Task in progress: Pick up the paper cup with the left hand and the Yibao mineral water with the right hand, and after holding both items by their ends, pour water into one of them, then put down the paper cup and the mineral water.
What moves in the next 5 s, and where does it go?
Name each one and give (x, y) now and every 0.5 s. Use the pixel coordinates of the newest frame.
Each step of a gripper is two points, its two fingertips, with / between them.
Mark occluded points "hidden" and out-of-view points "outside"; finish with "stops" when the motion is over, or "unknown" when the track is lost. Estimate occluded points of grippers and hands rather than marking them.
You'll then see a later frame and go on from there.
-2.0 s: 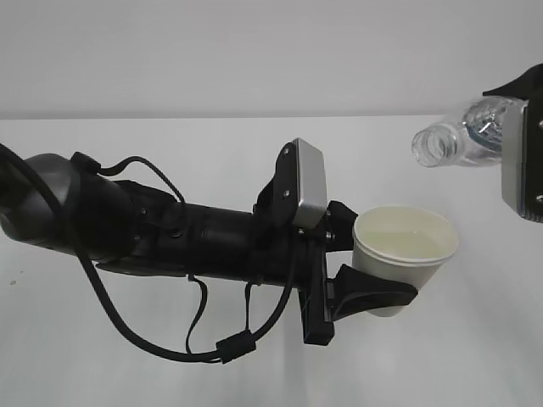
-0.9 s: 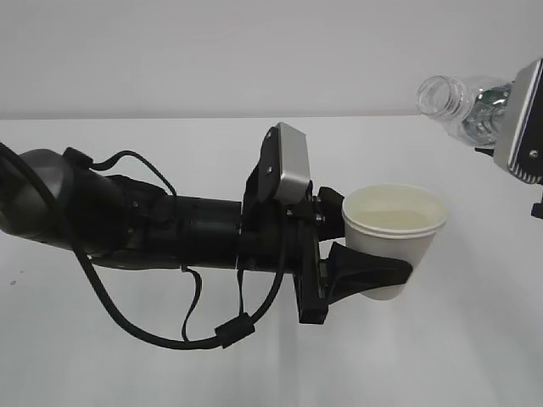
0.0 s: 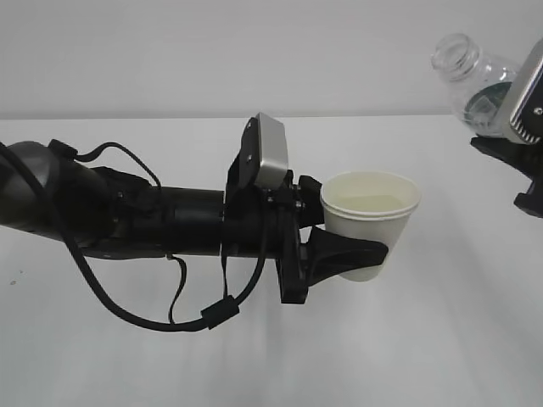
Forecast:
white paper cup: (367, 223) (357, 219) (347, 218) (334, 213) (313, 196) (289, 183) (248, 169) (211, 162) (182, 160) (158, 156) (142, 165)
clear plastic water bottle: (498, 110) (498, 105) (494, 109) (489, 120) stops
robot's left gripper: (369, 214)/(381, 246) (359, 208)/(371, 239) (348, 210)/(357, 241) (343, 211)/(352, 242) (308, 181)/(318, 207) (298, 183)/(307, 208) (253, 167)/(264, 187) (210, 161)/(221, 178) (184, 156)/(196, 172) (162, 153)/(174, 168) (144, 162)/(158, 177)
robot's right gripper: (479, 146)/(501, 104) (478, 143)/(505, 105) (475, 152)/(501, 116) (473, 159)/(498, 124) stops

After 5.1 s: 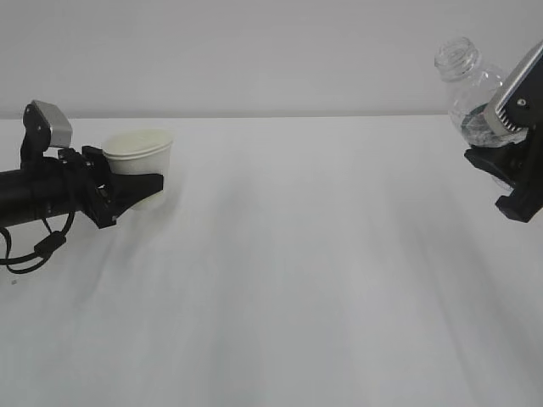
white paper cup: (141, 168) (136, 167) (136, 182) (133, 180) (133, 190) (132, 195) (133, 196) (135, 199) (133, 202) (133, 203) (118, 203)
robot's left gripper: (142, 163)/(156, 178) (137, 162)/(152, 177) (135, 177)/(151, 189) (131, 173)/(148, 187) (130, 183)/(147, 196) (130, 190)/(147, 202) (129, 190)/(147, 202) (133, 193)/(150, 206) (131, 196)/(149, 210) (130, 196)/(151, 211) (113, 201)/(136, 215)

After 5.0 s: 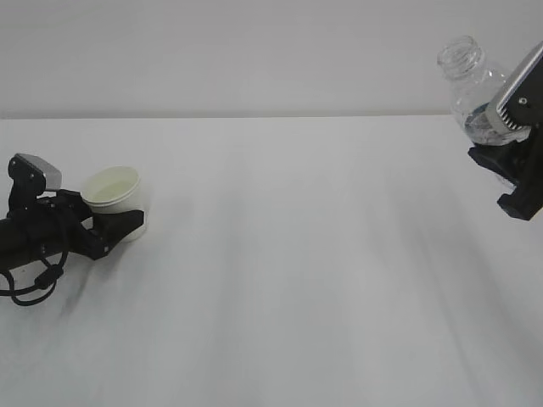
robot's left gripper: (113, 201)/(136, 215) (115, 202)/(139, 216) (112, 201)/(137, 214) (115, 204)/(142, 218) (102, 203)/(129, 218) (101, 201)/(126, 216) (99, 209)/(124, 223) (91, 210)/(115, 225) (66, 212)/(92, 225) (53, 178)/(80, 193) (45, 173)/(73, 188)

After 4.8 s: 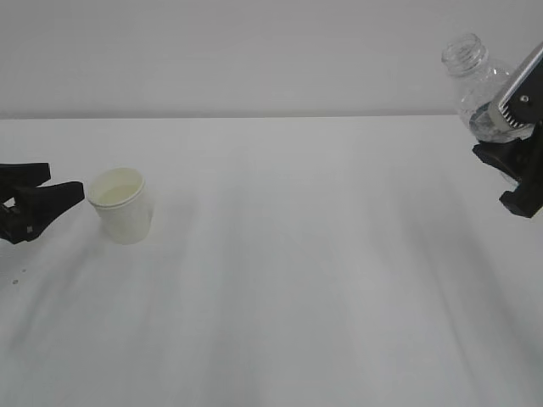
clear plastic water bottle: (495, 116) (494, 117) (490, 121) (485, 135) (484, 159) (477, 181) (472, 193) (470, 196) stops
robot's left gripper: (48, 172)/(75, 187) (33, 151)/(63, 169) (34, 144)/(62, 161) stops
robot's right gripper: (481, 155)/(507, 120) (481, 155)/(507, 120) (479, 159)/(505, 125) (473, 168)/(498, 135) (473, 193)/(497, 161) (468, 221)/(491, 190) (463, 230)/(485, 200) (461, 234)/(483, 204) (460, 236)/(481, 206) stops

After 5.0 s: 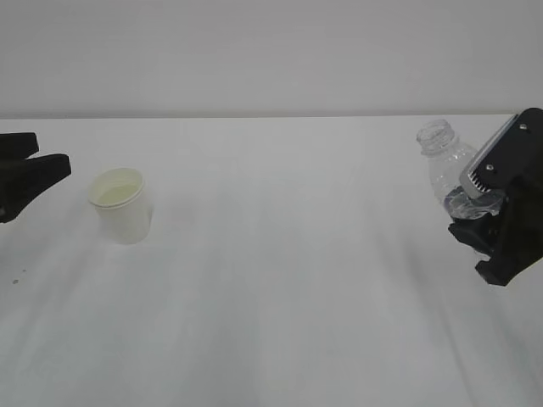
clear plastic water bottle: (467, 195) (465, 188) (459, 194) (456, 196) (456, 196) (456, 196) (456, 196) (456, 196) (453, 186) (446, 163) (456, 150)
robot's left gripper: (35, 143)/(61, 160) (36, 144)/(60, 158) (32, 133)/(56, 149) (24, 137)/(53, 154) outside/(27, 148) outside/(26, 144) stops
robot's right gripper: (457, 233)/(479, 203) (456, 226)/(477, 195) (449, 236)/(469, 206) (449, 234)/(468, 205) (449, 234)/(468, 205) (448, 234)/(468, 204) (448, 234)/(468, 204) (448, 234)/(468, 204) (444, 224)/(465, 195) (429, 198)/(454, 173) (416, 193)/(444, 173)

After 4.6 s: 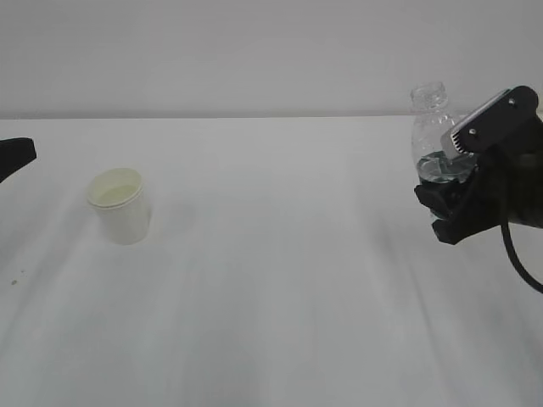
clear plastic water bottle: (444, 156) (461, 147) (478, 138) (477, 149) (471, 160) (468, 165) (466, 169) (463, 172) (460, 170) (452, 175) (448, 183)
robot's right gripper: (423, 194)/(449, 172) (420, 180)/(450, 162) (445, 168)/(479, 155) (442, 175)/(476, 169) (438, 182)/(471, 177) (432, 195)/(464, 191) (432, 193)/(464, 186) (435, 192)/(468, 186) (430, 192)/(462, 188) (422, 194)/(453, 190) (421, 203)/(451, 198)

